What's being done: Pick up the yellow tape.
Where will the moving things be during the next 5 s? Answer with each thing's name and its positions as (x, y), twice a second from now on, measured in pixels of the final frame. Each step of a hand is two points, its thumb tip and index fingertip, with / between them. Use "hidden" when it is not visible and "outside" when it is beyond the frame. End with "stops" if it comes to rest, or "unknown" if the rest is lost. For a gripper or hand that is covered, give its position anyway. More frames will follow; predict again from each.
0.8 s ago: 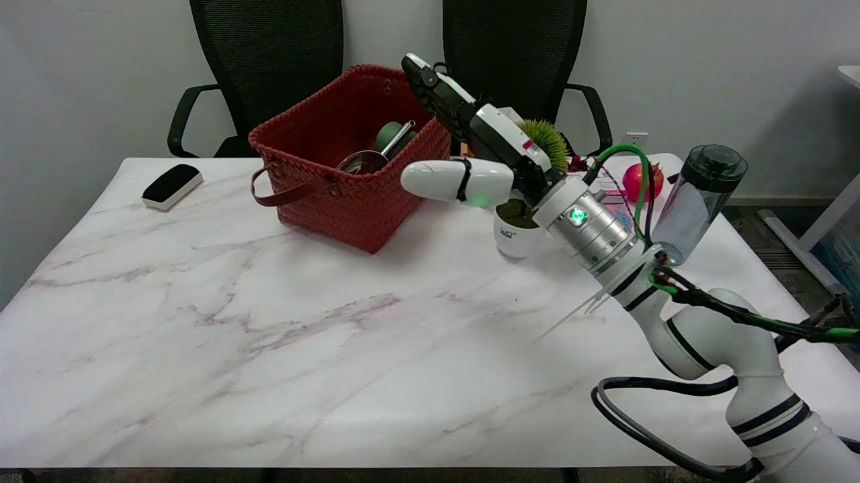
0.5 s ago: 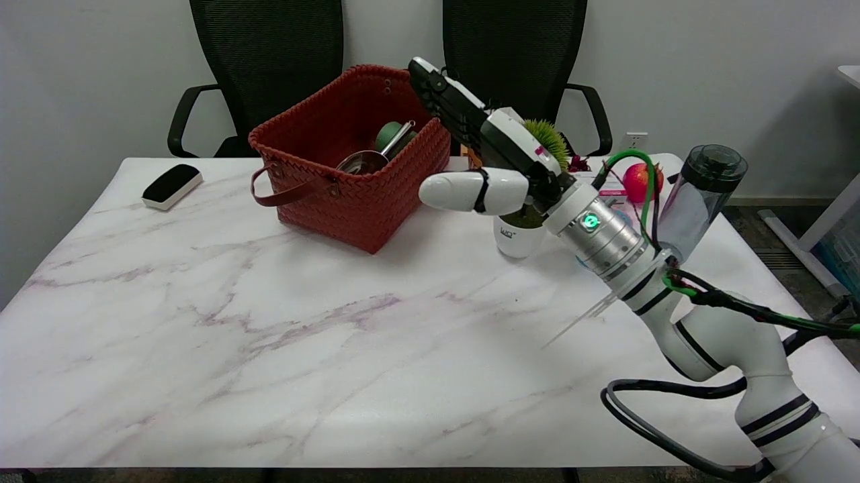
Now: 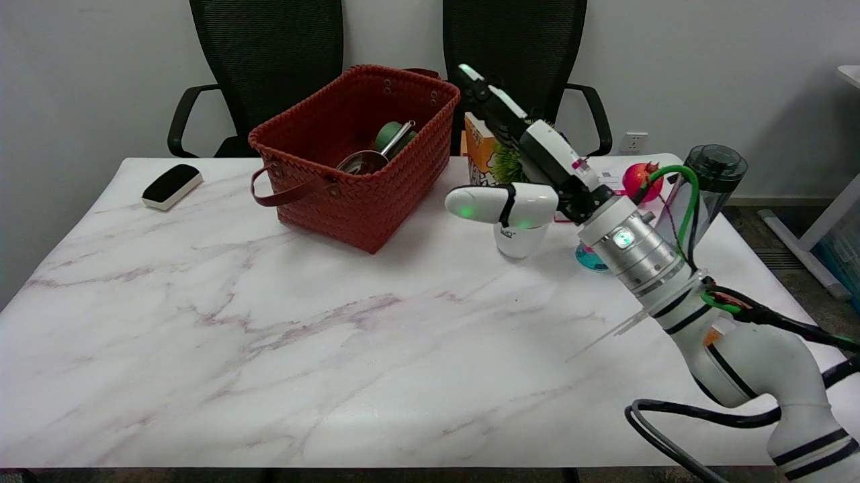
five-fingered robot hand: (449, 201)/(464, 70) (480, 154)/(528, 54) (555, 146)/(634, 34) (630, 137)/(741, 15) (670, 180)/(791, 63) (701, 235)/(826, 129) (701, 279)/(810, 195) (691, 311)/(789, 230) (685, 339)/(773, 262) (683, 345)/(770, 267) (680, 347)/(765, 270)

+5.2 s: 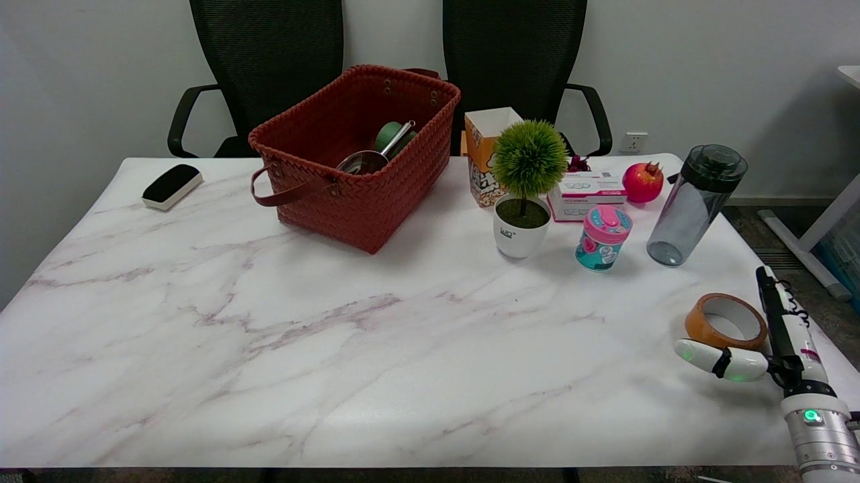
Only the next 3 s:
yellow tape roll: (726, 327) (726, 327) (720, 327) (715, 326) (715, 300) (693, 258) (668, 233)
five-fingered robot hand: (679, 346)/(763, 271) (673, 343)/(762, 266) (675, 328)/(737, 272) (677, 312)/(713, 279) (676, 283)/(705, 247) (653, 247)/(676, 195) (628, 227)/(645, 165)

